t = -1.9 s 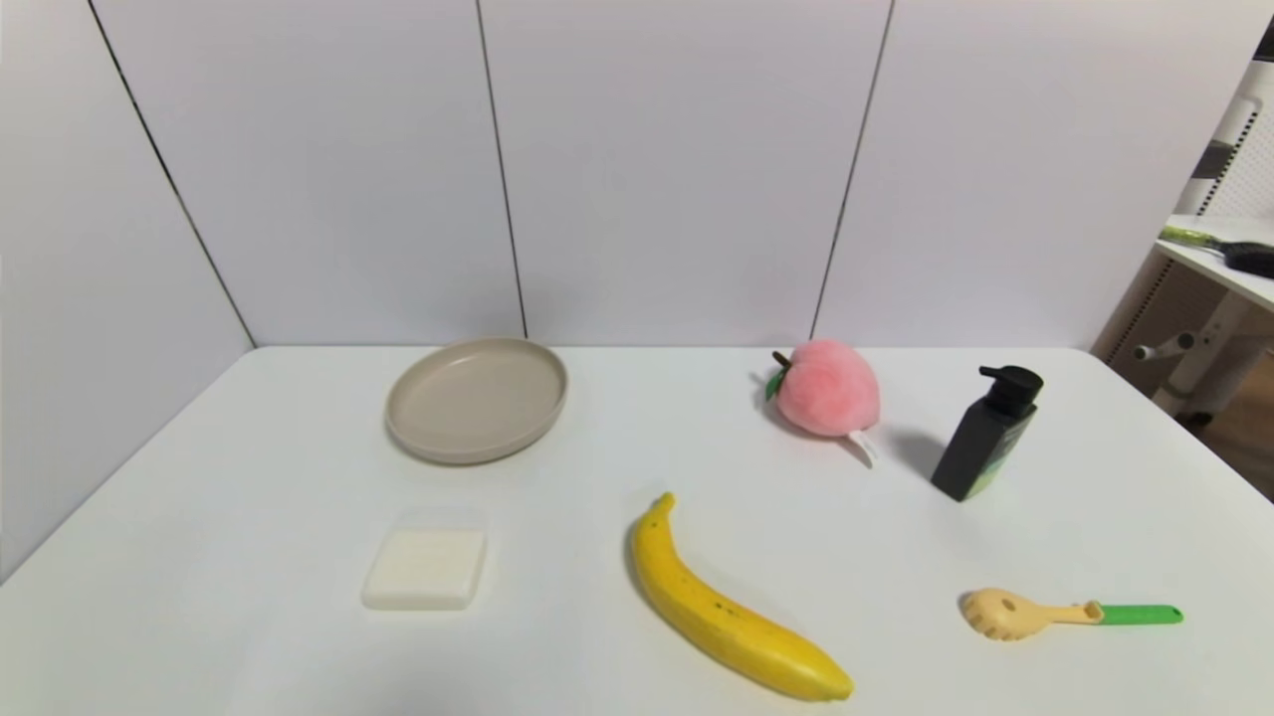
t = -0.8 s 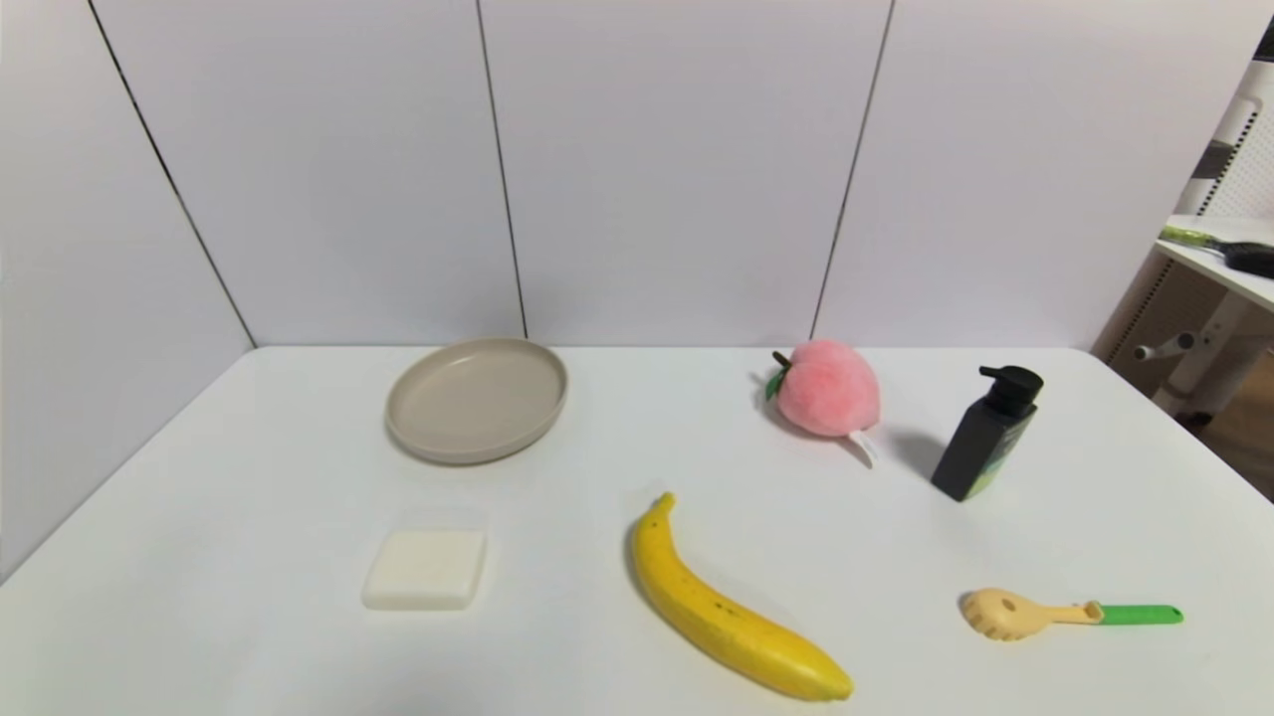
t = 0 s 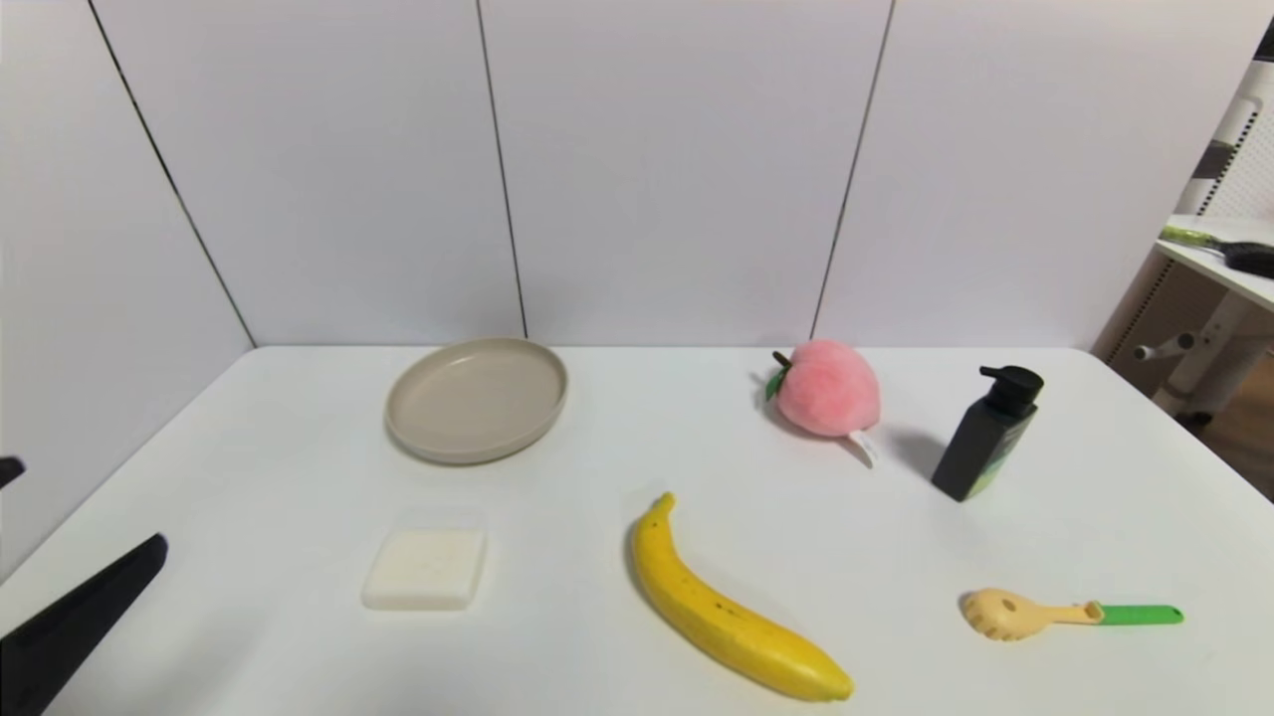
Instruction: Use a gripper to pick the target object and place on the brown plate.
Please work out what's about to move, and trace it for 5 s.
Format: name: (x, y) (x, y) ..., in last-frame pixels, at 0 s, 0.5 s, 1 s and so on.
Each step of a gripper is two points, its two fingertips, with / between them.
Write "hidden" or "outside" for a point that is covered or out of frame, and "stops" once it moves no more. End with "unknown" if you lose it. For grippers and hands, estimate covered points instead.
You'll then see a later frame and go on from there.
yellow banana: (725, 621) (725, 621) (725, 621) (725, 621) (725, 621) (725, 621) (725, 621) (725, 618) (725, 605) (697, 566) (557, 384)
robot's left gripper: (9, 468)/(145, 546) (363, 303)/(455, 422) (683, 294)/(783, 418) (823, 380)/(887, 528) (816, 507)/(843, 659) (748, 585)/outside (738, 576)/(747, 706) (730, 574)/(739, 695) (740, 593)/(745, 649) (733, 569)/(738, 603) (587, 376)/(599, 401)

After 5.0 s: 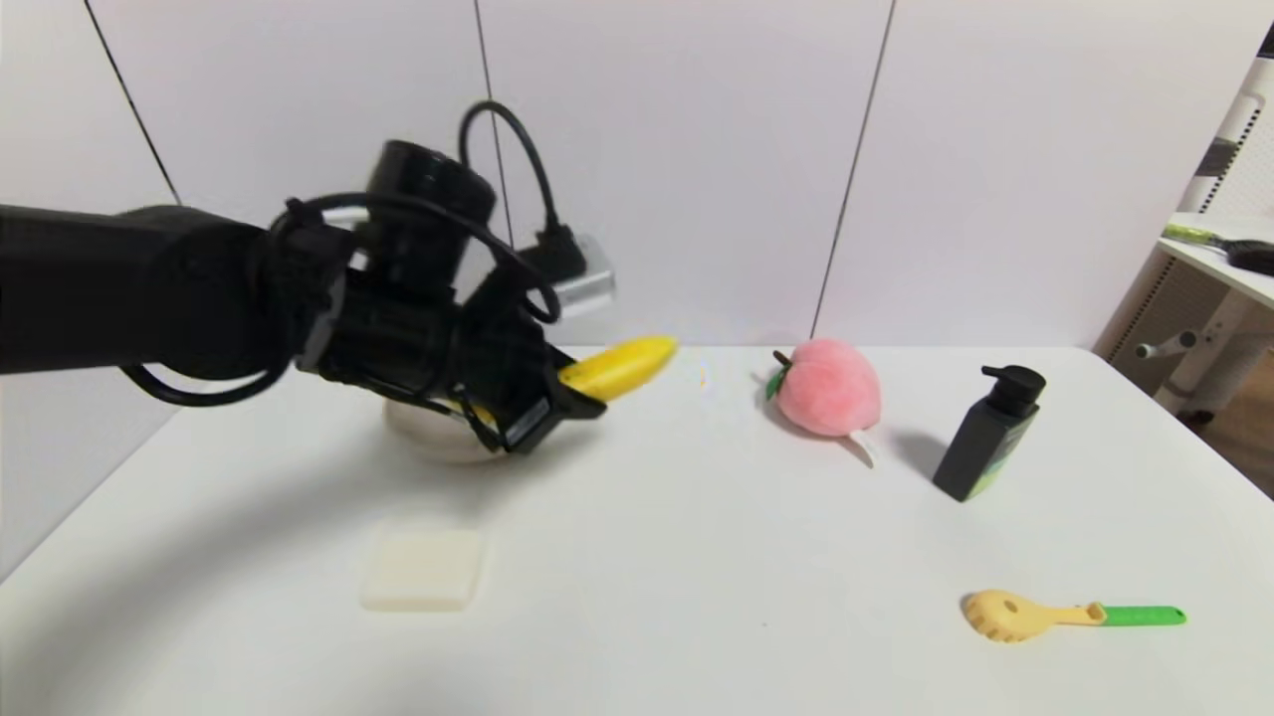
yellow banana: (557, 384) (481, 326) (476, 360) (481, 397) stops
robot's left gripper: (587, 376)/(599, 401) (492, 294)/(506, 309) (505, 350)/(519, 362) (498, 352)/(533, 380) (421, 233)/(478, 276) (116, 187)/(241, 246) outside/(114, 598) outside outside outside outside

